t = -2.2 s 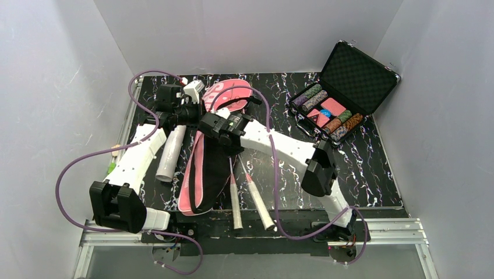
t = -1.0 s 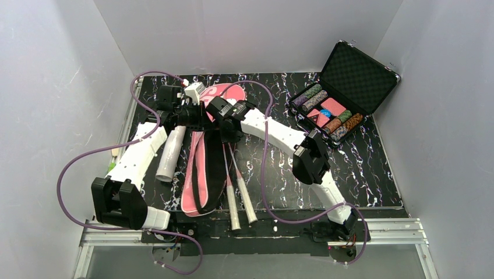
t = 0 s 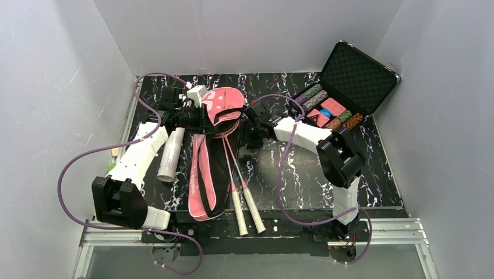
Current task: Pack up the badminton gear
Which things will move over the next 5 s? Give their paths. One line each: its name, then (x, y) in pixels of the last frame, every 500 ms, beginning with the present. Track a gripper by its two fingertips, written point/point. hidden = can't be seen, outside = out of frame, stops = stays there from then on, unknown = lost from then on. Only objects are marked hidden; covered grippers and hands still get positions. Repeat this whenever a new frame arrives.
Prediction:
pink racket bag: (215, 148) (215, 148) (215, 148) (226, 151) (234, 149) (245, 149) (243, 151) (244, 150) (244, 152) stops
robot's left gripper: (217, 132)/(217, 132) (217, 132)/(217, 132) (217, 132)/(217, 132) (224, 139)/(230, 141) (231, 145)/(239, 150) (237, 151)/(245, 157) (239, 153)/(241, 155) (237, 152)/(237, 152) (239, 155)/(239, 155) stops
robot's right gripper: (238, 145)/(247, 147) (234, 148)/(242, 151) (235, 150)/(235, 150) (243, 142)/(243, 142) (243, 134)/(243, 134) (244, 132)/(244, 132) (243, 132)/(243, 132) (265, 105)/(274, 112) (262, 92)/(270, 100) (267, 95)/(272, 102) (263, 95)/(267, 101)

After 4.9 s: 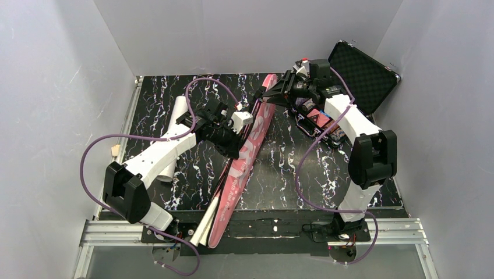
pink racket bag: (244, 155) (244, 155) (244, 155) (244, 155) (244, 157) (244, 158) (245, 160) (244, 161) (244, 161) (243, 159) (228, 144)
badminton racket with white grip: (234, 159) (234, 159) (234, 159) (234, 159) (234, 160) (234, 161) (236, 163) (235, 166) (235, 166) (234, 163) (222, 149)
badminton racket with white grip: (238, 159) (238, 159) (238, 159) (238, 159) (238, 160) (238, 161) (240, 164) (239, 166) (238, 166) (238, 163) (226, 148)
robot's left gripper: (238, 158)/(238, 158) (238, 158)/(238, 158) (238, 158)/(238, 158) (238, 158)/(238, 159) (237, 160)/(238, 160) (237, 157)/(240, 160) (236, 133)/(244, 144) (242, 134)/(249, 140) (247, 141)/(249, 143) (243, 136)/(244, 136) (220, 115)/(220, 115)
robot's right gripper: (264, 94)/(267, 100) (262, 97)/(264, 101) (261, 99)/(262, 100) (260, 104)/(260, 104) (252, 121)/(252, 121) (244, 144)/(244, 144) (244, 147)/(244, 147) (242, 149)/(242, 149) (242, 149)/(242, 149) (240, 145)/(240, 145) (235, 170)/(235, 170)

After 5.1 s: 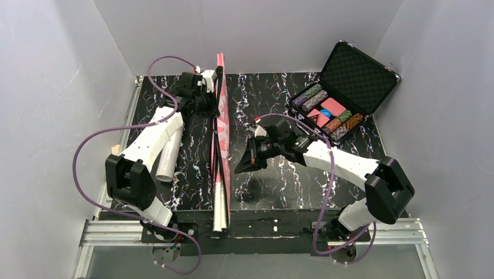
robot's right gripper: (235, 171)/(235, 171) (228, 142)/(238, 145) (223, 135)/(234, 136) (220, 129)/(232, 130) (218, 132)/(230, 132) (219, 127)/(230, 128) (218, 140)/(226, 141) (218, 137)/(224, 138) (218, 134)/(222, 135) (219, 135)/(221, 136) (218, 138)/(221, 139)

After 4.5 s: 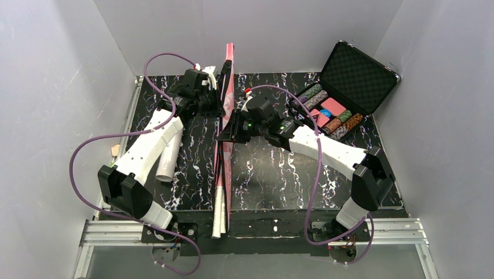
pink racket bag: (225, 135) (226, 140) (227, 145) (227, 150) (223, 133) (224, 133) (224, 133) (224, 133) (224, 133) (226, 135) (228, 138)
badminton racket with white grip: (222, 141) (223, 146) (224, 151) (225, 156) (222, 138) (222, 138) (222, 138) (222, 138) (222, 138) (224, 140) (227, 144)
badminton racket with white grip: (225, 139) (226, 144) (227, 149) (228, 155) (225, 136) (225, 136) (225, 136) (225, 136) (225, 137) (227, 139) (230, 143)
robot's left gripper: (224, 113)/(224, 113) (224, 114)/(224, 114) (224, 119)/(225, 119) (225, 123)/(225, 123) (221, 110)/(221, 110) (221, 110)/(221, 110) (221, 110)/(222, 110) (222, 110)/(222, 110) (222, 111)/(223, 111) (224, 111)/(224, 111) (226, 115)/(226, 115)
robot's right gripper: (217, 138)/(222, 139) (220, 140)/(220, 140) (223, 145)/(223, 145) (224, 150)/(225, 150) (224, 152)/(232, 154) (223, 136)/(231, 141) (220, 136)/(224, 140) (219, 133)/(222, 136) (221, 134)/(222, 135) (224, 135)/(225, 136) (227, 140)/(227, 140)

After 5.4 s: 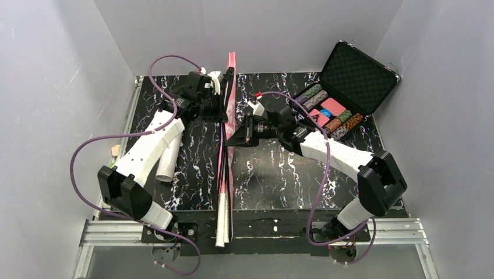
pink racket bag: (228, 143) (226, 134) (225, 131) (226, 140) (236, 151) (242, 160) (242, 160) (244, 158) (243, 139) (239, 128) (237, 133)
badminton racket with white grip: (225, 150) (226, 141) (225, 135) (229, 146) (240, 158) (249, 168) (249, 168) (252, 166) (252, 146) (250, 134) (250, 136)
badminton racket with white grip: (228, 149) (229, 139) (228, 134) (232, 145) (245, 157) (252, 168) (252, 168) (255, 166) (254, 145) (252, 132) (251, 134)
robot's left gripper: (225, 118)/(225, 118) (222, 112)/(222, 112) (214, 104)/(214, 104) (214, 106)/(229, 107) (225, 125)/(229, 139) (222, 142)/(224, 155) (221, 140)/(223, 154) (221, 133)/(225, 157) (220, 123)/(225, 150) (214, 126)/(219, 154) (213, 119)/(219, 147)
robot's right gripper: (226, 144)/(226, 144) (230, 167)/(230, 167) (238, 181)/(238, 181) (244, 188)/(244, 188) (252, 187)/(252, 187) (258, 202)/(272, 204) (260, 175)/(274, 181) (256, 172)/(256, 173) (251, 141)/(252, 141) (269, 146)/(269, 146) (267, 143)/(267, 143)

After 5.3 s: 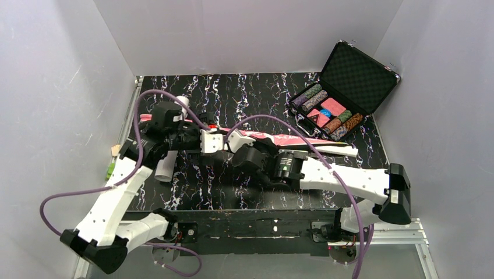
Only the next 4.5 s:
pink racket bag: (235, 136) (235, 138) (235, 140) (234, 144) (236, 149) (239, 155) (238, 160) (237, 160) (235, 154) (233, 149)
badminton racket with white grip: (250, 137) (250, 140) (249, 142) (247, 146) (249, 151) (252, 157) (250, 161) (250, 159) (248, 152) (246, 145)
badminton racket with white grip: (250, 136) (250, 138) (249, 141) (247, 145) (249, 150) (252, 155) (250, 159) (250, 158) (248, 150) (246, 143)
robot's left gripper: (216, 126)/(217, 154) (223, 129)/(222, 145) (224, 138)/(224, 138) (219, 140)/(219, 141) (217, 145)/(217, 146) (215, 145)/(215, 146) (231, 136)/(230, 157) (249, 139)/(247, 159) (253, 147)/(252, 155) (254, 152)/(254, 153)
robot's right gripper: (267, 139)/(268, 139) (264, 142)/(264, 142) (259, 151)/(271, 138) (271, 158)/(288, 142) (266, 169)/(277, 151) (269, 162)/(269, 161) (274, 162)/(274, 161) (270, 166)/(270, 165) (272, 159)/(272, 158) (263, 136)/(275, 125)

